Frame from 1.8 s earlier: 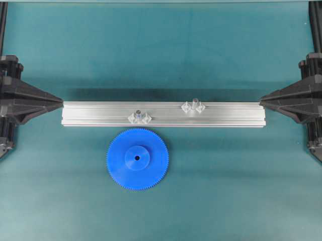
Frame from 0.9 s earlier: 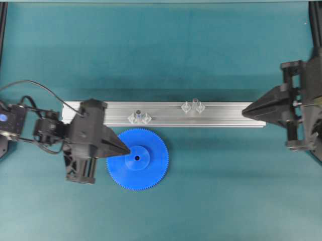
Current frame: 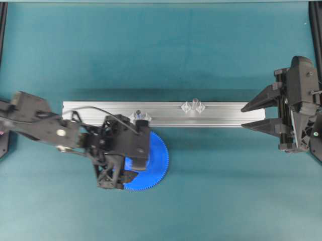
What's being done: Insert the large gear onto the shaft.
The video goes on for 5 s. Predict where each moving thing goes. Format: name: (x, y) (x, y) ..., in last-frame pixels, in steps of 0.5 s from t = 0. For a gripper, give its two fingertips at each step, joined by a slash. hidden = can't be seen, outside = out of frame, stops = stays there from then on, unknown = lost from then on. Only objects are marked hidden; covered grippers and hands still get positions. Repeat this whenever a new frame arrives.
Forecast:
large blue gear: (137, 159) (137, 159) (137, 159) (139, 159) (141, 159) (156, 150) (178, 127) (192, 107) (196, 103) (198, 101) (197, 100)
left gripper: (137, 146)/(136, 165) (139, 146)/(137, 169) (139, 147)/(137, 169) (140, 147)/(138, 169) (143, 147)/(140, 169) (157, 137)/(154, 159) (179, 113)/(176, 135) (192, 94)/(191, 116) (196, 90)/(195, 112) (198, 88)/(197, 110) (197, 87)/(196, 109)
right gripper: (241, 110)/(241, 126) (246, 111)/(247, 128) (249, 115)/(250, 132) (252, 115)/(253, 132) (255, 115)/(256, 132) (262, 114)/(263, 131) (269, 112)/(270, 130) (273, 110)/(274, 128) stops

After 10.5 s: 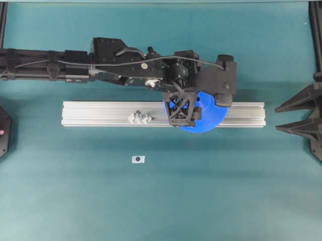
left gripper: (198, 87)/(197, 109) (198, 87)/(197, 109) (200, 85)/(199, 109) (199, 82)/(198, 105) (198, 79)/(197, 100) (197, 78)/(196, 97) (195, 84)/(194, 100) (196, 85)/(195, 102) (201, 82)/(200, 98) (205, 81)/(204, 94) (205, 89)/(204, 101)

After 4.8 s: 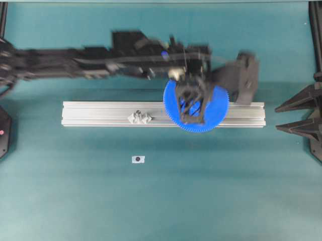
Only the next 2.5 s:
left gripper: (202, 87)/(201, 99) (202, 89)/(201, 101) (196, 88)/(195, 100) (192, 87)/(191, 98) (188, 74)/(187, 86) (154, 72)/(154, 79)

